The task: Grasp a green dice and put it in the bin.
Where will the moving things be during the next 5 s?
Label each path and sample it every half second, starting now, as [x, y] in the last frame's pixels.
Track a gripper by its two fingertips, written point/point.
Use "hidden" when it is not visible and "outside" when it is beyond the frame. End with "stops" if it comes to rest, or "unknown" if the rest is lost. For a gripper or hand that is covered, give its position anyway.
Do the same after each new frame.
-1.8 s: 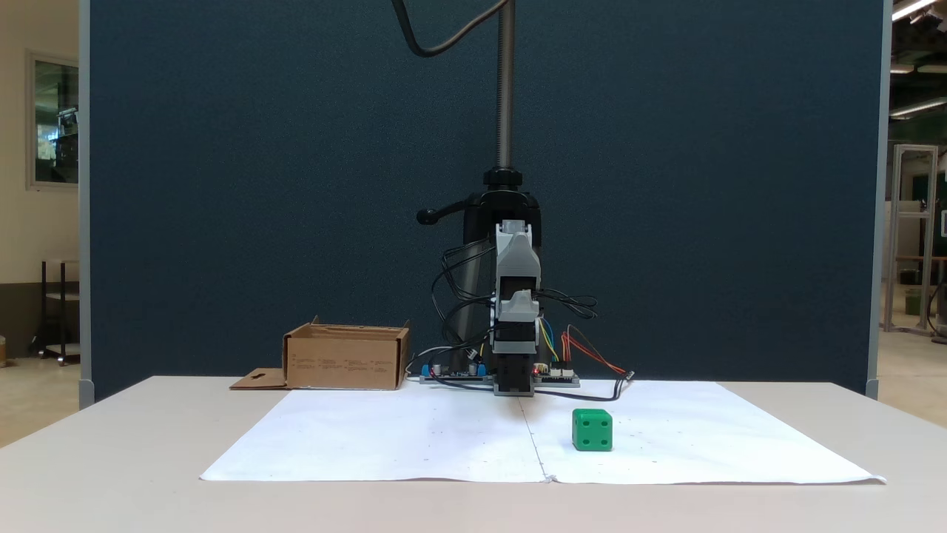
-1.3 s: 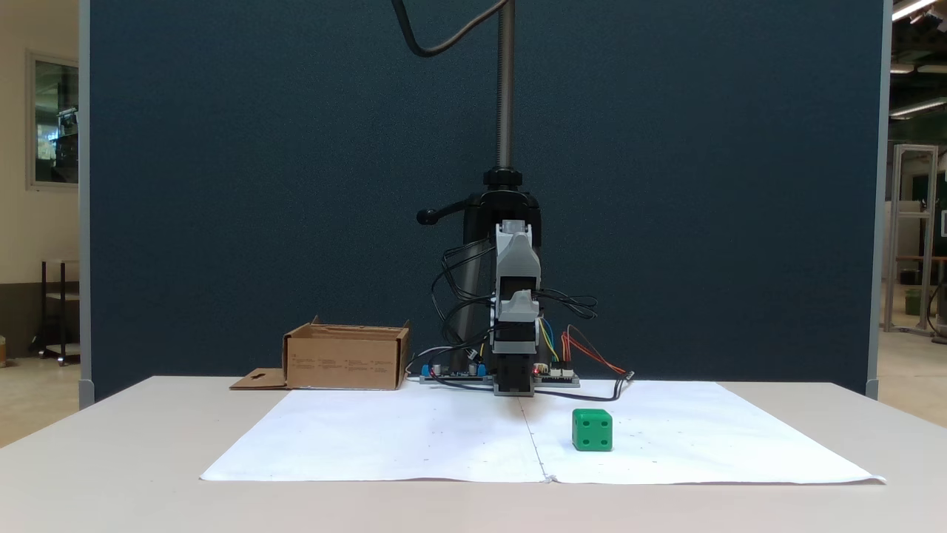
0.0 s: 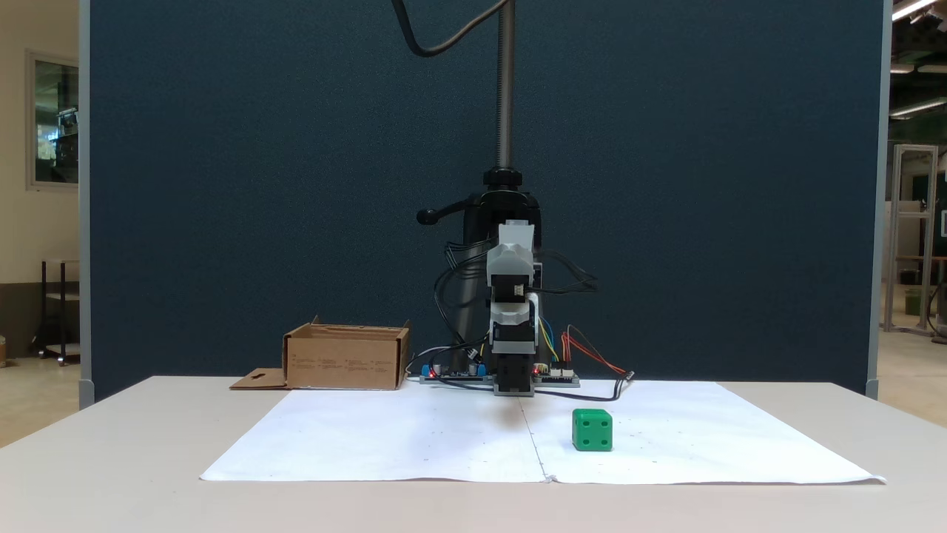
gripper: [514, 211]/[514, 262] [517, 170]/[518, 221] [528, 221]/[530, 255] [544, 241]/[544, 264] [550, 265]/[548, 283] [578, 284]/[575, 296] [594, 292]/[591, 303] [604, 316]/[601, 323] [608, 327]/[604, 335] [613, 337]/[606, 343] [613, 342]/[606, 347]

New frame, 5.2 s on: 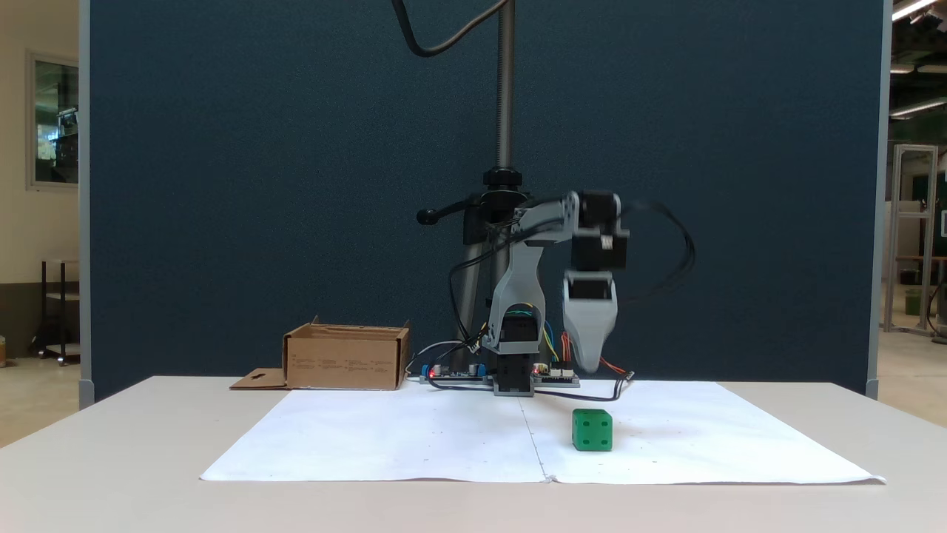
gripper: [615, 369]/[607, 371] [615, 383]/[608, 384] [614, 393]/[607, 393] [621, 396]/[613, 398] [631, 396]/[620, 398] [631, 410]/[620, 409] [621, 434]/[612, 428] [622, 450]/[613, 442] [619, 460]/[611, 451] [619, 460]/[611, 451] [611, 460]/[605, 452]

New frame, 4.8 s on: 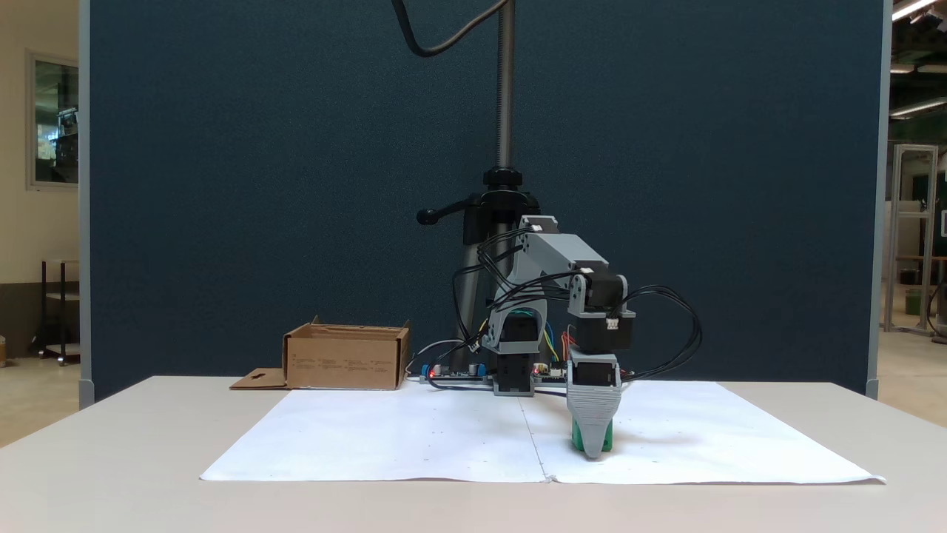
green dice: [592, 431] [592, 431] [592, 431] [592, 431] [559, 400] [476, 324] [422, 293] [389, 294] [355, 295] [357, 343] hidden
gripper: [615, 460]/[608, 451] [611, 462]/[605, 453] [611, 462]/[605, 453] [615, 462]/[609, 455] [608, 456]/[605, 452] [493, 325]/[503, 336] [311, 250]/[330, 263] [315, 254]/[332, 265] [317, 294]/[334, 301] [312, 306]/[343, 316] [295, 294]/[331, 309]

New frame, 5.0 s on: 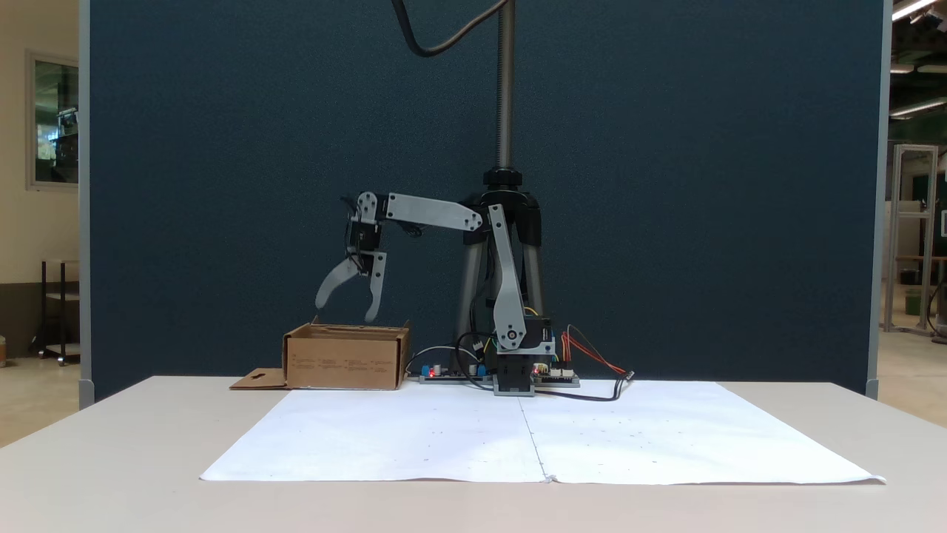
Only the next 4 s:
gripper: [295, 294]/[331, 309] [318, 245]/[352, 273] [468, 207]/[474, 253] [521, 230]/[519, 281] [533, 160]/[532, 214] [530, 184]/[530, 233] [528, 247]/[528, 294] [525, 217]/[526, 257] [525, 217]/[526, 257]

